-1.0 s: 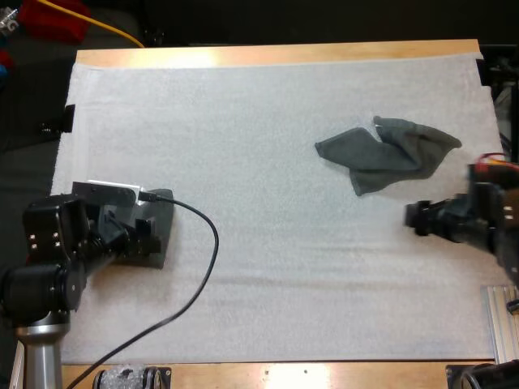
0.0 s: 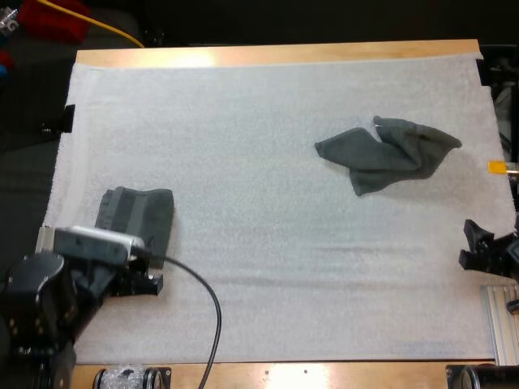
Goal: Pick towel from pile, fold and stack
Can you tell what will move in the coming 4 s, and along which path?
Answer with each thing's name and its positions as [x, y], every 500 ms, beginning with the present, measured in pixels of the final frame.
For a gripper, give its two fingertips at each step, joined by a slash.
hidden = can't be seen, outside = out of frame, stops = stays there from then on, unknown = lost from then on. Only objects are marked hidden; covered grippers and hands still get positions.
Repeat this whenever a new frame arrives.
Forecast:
robot's left gripper: [108, 233]/[150, 236] [95, 283]/[141, 290] [91, 335]/[138, 343] [95, 342]/[141, 351] [98, 302]/[144, 311] [124, 295]/[163, 301] [119, 279]/[160, 285] stops
robot's right gripper: [470, 227]/outside [484, 256]/outside [490, 304]/outside [487, 310]/outside [481, 280]/outside [462, 281]/[512, 270] [458, 282]/[506, 271] [455, 284]/[501, 274] [455, 284]/[501, 274]

